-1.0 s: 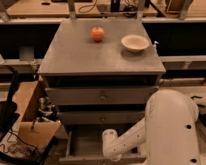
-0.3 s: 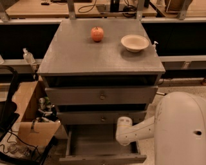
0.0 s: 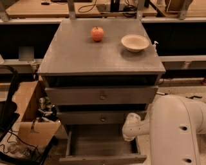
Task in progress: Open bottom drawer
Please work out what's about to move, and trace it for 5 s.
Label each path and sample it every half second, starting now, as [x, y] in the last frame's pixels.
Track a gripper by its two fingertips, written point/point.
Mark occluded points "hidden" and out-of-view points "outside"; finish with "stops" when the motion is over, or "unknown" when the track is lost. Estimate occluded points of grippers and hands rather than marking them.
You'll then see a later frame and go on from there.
white robot gripper: [127, 141]/[130, 140] [125, 139]/[128, 139] [123, 143]/[126, 143] [123, 152]/[126, 152] [124, 155]/[127, 156] [124, 157]/[127, 158] stops

